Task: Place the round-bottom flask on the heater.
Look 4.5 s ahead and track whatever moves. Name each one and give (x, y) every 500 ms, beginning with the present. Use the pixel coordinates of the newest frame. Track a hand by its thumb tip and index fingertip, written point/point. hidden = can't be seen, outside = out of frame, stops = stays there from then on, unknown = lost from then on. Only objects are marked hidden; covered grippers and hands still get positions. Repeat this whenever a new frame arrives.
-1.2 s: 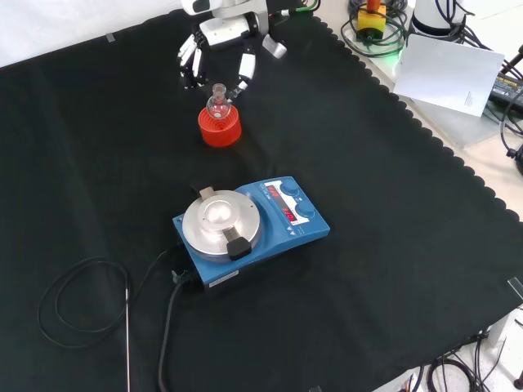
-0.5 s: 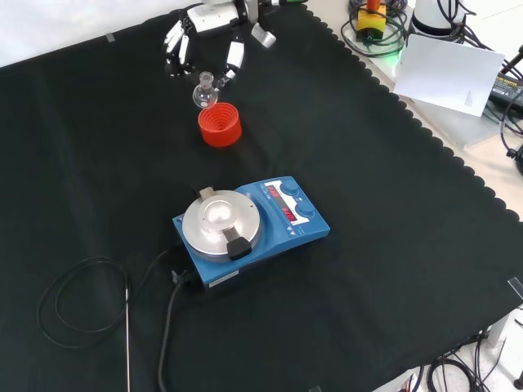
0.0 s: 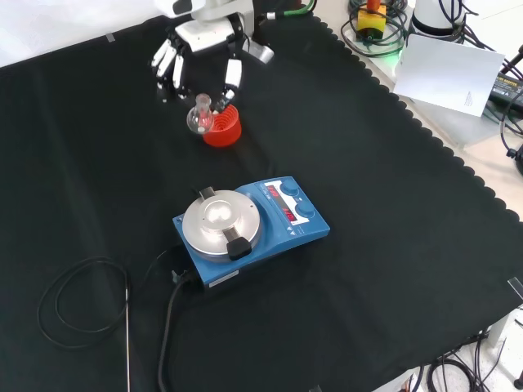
clear round-bottom glass flask: (200, 117) (211, 145) (220, 159) (223, 171) (224, 184) (223, 194) (221, 200) (219, 206) stops
white five-fingered robot hand: (216, 110)/(190, 100) (226, 137)/(201, 131) (235, 152)/(209, 146) (239, 164)/(212, 160) (240, 177)/(212, 173) (239, 187)/(211, 185) (236, 192)/(210, 192) (234, 195)/(204, 197) (230, 191)/(184, 192) (234, 189)/(186, 190)

